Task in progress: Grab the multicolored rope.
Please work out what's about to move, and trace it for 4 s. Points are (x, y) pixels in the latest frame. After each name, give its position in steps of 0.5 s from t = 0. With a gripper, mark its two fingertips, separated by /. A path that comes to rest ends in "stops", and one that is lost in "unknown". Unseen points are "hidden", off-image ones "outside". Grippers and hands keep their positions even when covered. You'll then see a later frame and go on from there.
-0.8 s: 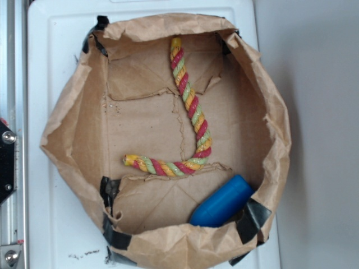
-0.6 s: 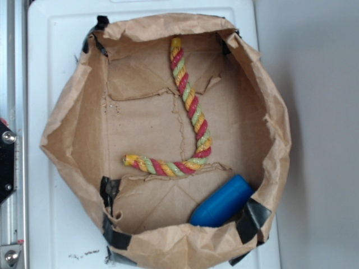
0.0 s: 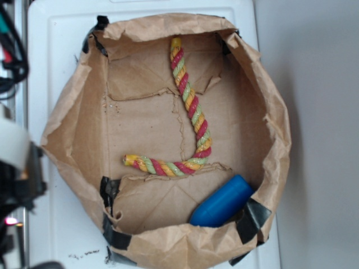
black robot gripper: outside (131, 148)/(131, 206) (203, 104)/(203, 160) (203, 104)/(203, 160) (157, 112)/(157, 165) (161, 129)/(161, 177) (164, 143)/(163, 184) (164, 154)/(162, 186) (164, 165)/(162, 188)

